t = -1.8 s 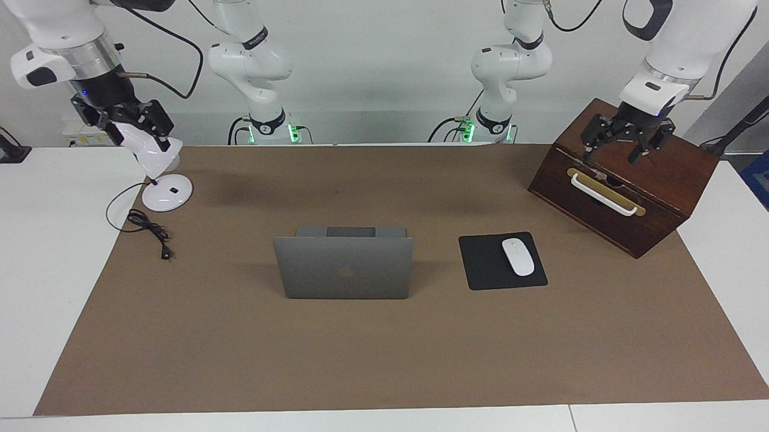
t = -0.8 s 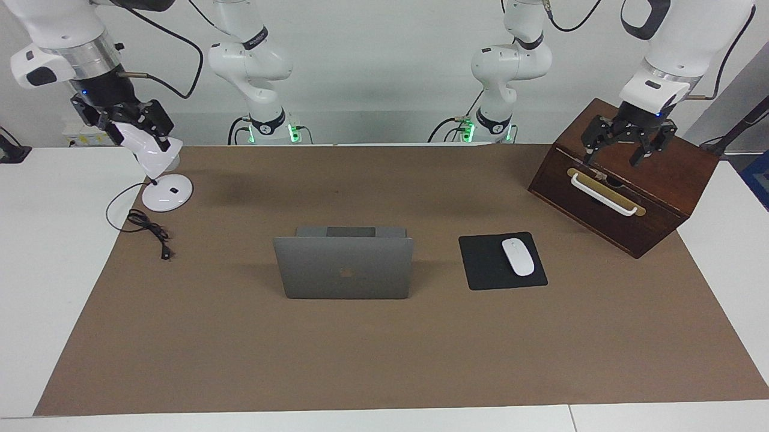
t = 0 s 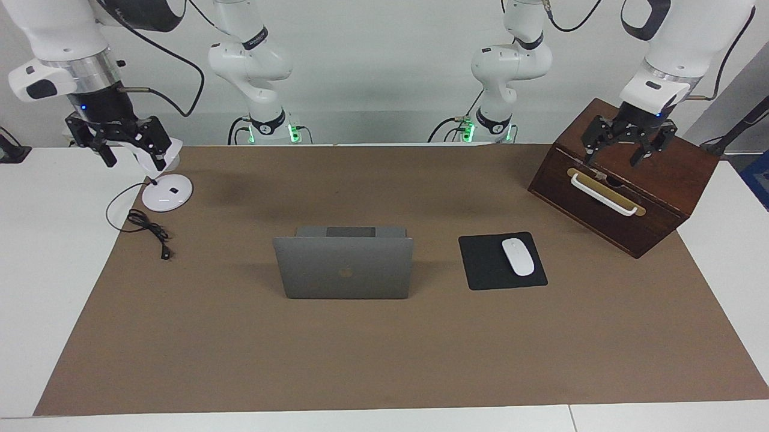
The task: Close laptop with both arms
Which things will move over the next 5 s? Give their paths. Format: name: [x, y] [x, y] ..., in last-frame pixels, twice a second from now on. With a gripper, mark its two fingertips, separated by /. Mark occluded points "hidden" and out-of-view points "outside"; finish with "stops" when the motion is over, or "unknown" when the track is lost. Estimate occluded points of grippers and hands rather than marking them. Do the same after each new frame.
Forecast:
robot's left gripper: [591, 160]/[633, 162] [601, 166]/[622, 166] [610, 167]/[611, 167] [594, 180]/[594, 180] [543, 196]/[543, 196] [495, 199]/[496, 200] [454, 209]/[454, 209] [426, 221]/[426, 221] [412, 229]/[412, 229] [407, 236]/[408, 236] [404, 238]/[404, 238]
robot's right gripper: [114, 166]/[160, 170] [113, 227]/[159, 229] [121, 278]/[167, 278] [166, 325]/[198, 324] [207, 335]/[207, 335] [257, 329]/[258, 329] [295, 312]/[295, 312] [305, 298]/[305, 298] stops

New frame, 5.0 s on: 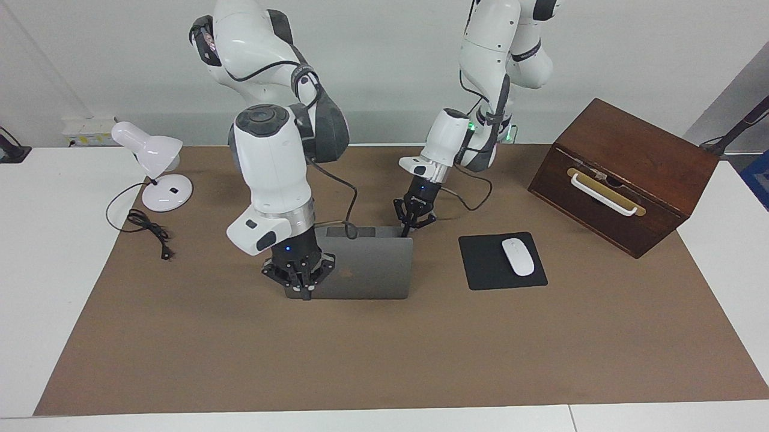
robot's right gripper: [306, 298]/[307, 298] [306, 298]/[307, 298] [307, 298]/[307, 298] [312, 296]/[313, 296] [315, 290]/[316, 290] [314, 265]/[315, 265] [319, 252]/[320, 252] [321, 241]/[321, 241] stops

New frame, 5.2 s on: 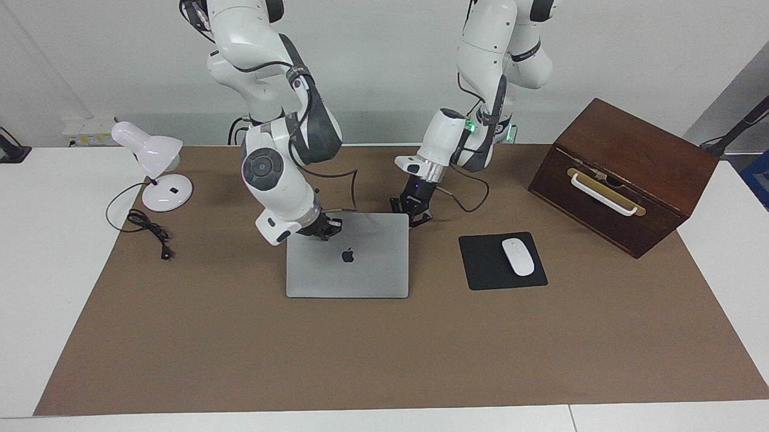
robot's left gripper: [399, 237]/[399, 237] [399, 237]/[399, 237] [399, 237]/[399, 237] [399, 237]/[399, 237] [399, 237]/[399, 237] [399, 237]/[399, 237] [399, 237]/[399, 237] [399, 237]/[399, 237] [401, 238]/[401, 238] [407, 236]/[408, 236] [433, 216]/[433, 216]
robot's right gripper: [326, 239]/[326, 239] [330, 241]/[331, 241] [332, 242]/[332, 242] [333, 243]/[333, 243] [334, 244]/[335, 244] [335, 245]/[335, 245] [336, 244]/[336, 244] [334, 230]/[335, 230] [305, 222]/[305, 222] [236, 212]/[237, 212] [186, 190]/[187, 190]

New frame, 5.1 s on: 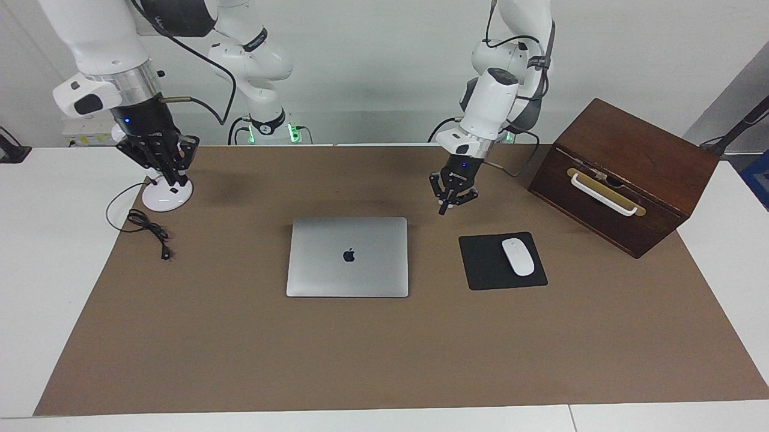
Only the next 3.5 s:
robot's left gripper: [441, 214]/[441, 214] [493, 200]/[494, 200] [515, 182]/[539, 188] [569, 163]/[610, 170] [608, 150]/[651, 154] [605, 164]/[647, 169] stops
robot's right gripper: [175, 184]/[183, 184] [139, 151]/[182, 153] stops

